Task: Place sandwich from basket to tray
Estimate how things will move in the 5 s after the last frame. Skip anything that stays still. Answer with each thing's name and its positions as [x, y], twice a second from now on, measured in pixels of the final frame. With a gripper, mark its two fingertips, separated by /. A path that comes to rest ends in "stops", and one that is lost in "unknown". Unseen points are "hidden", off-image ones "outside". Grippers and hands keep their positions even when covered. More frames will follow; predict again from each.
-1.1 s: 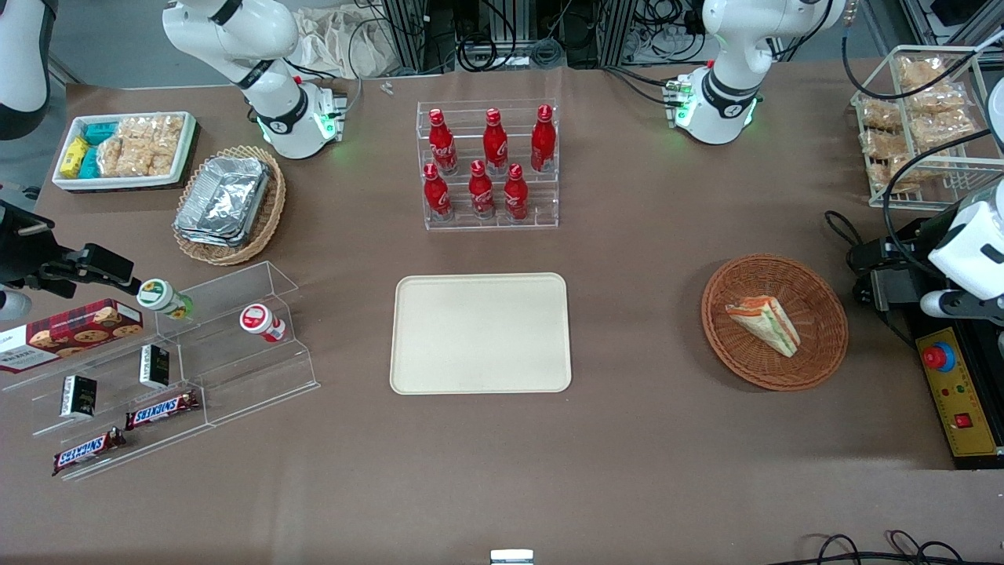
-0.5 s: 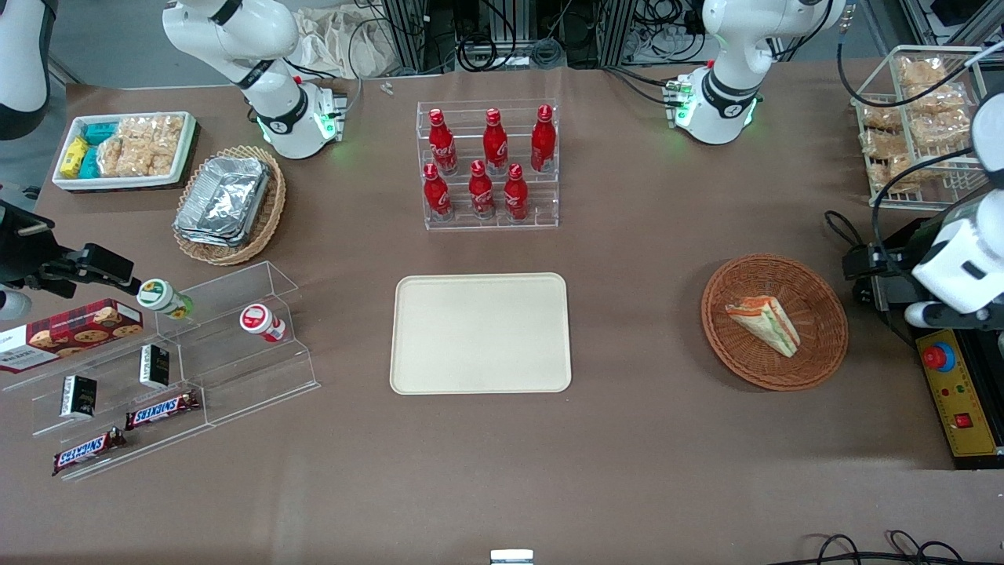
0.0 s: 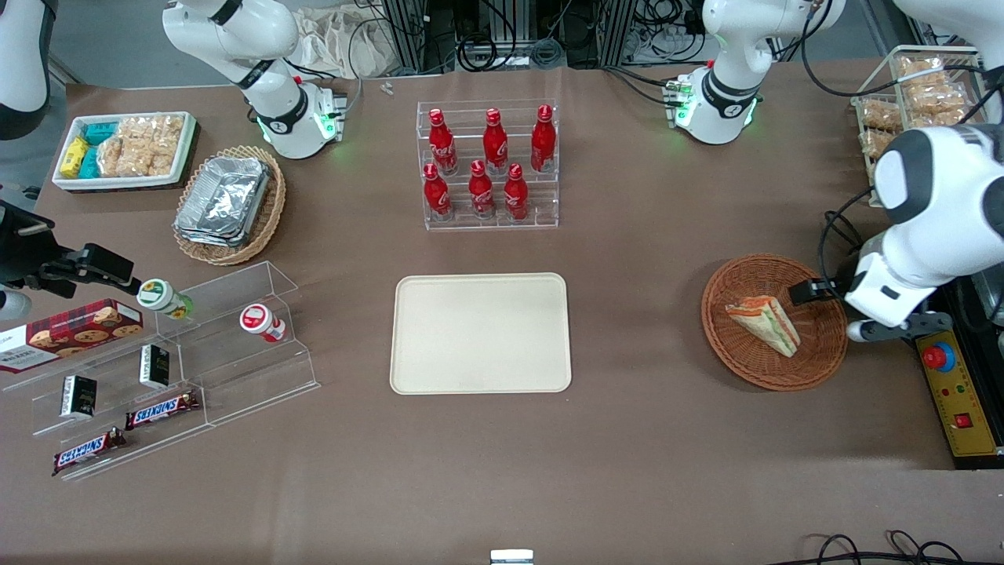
wrapped triangular sandwich: [766, 323] [766, 323] [766, 323] [766, 323] [784, 304] [726, 291] [641, 286] [587, 298] hidden hidden [543, 328]
gripper: [795, 302]/[844, 295] [766, 316]/[806, 299] [750, 330]/[785, 312] [757, 327]/[774, 317] [786, 305]/[794, 300] [749, 298]/[757, 294] [627, 277]/[635, 276] [563, 293]/[570, 293] [539, 319]/[546, 319] [527, 324]/[559, 325] [622, 307]/[675, 306]

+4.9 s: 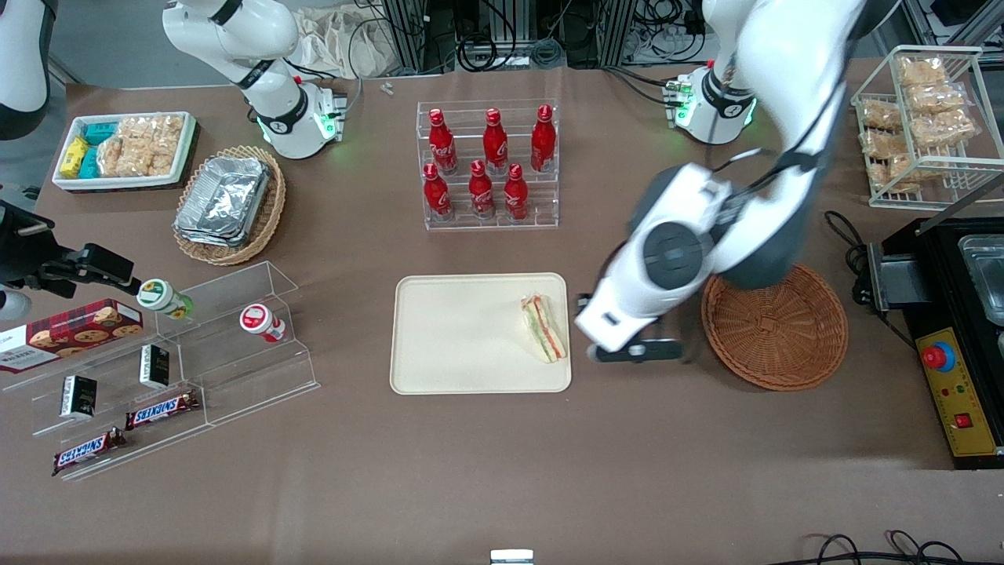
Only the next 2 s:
gripper: [586, 315]/[636, 312] [729, 286]/[787, 285] [795, 271]/[855, 264] [822, 269]/[883, 263] [827, 269]/[889, 262]

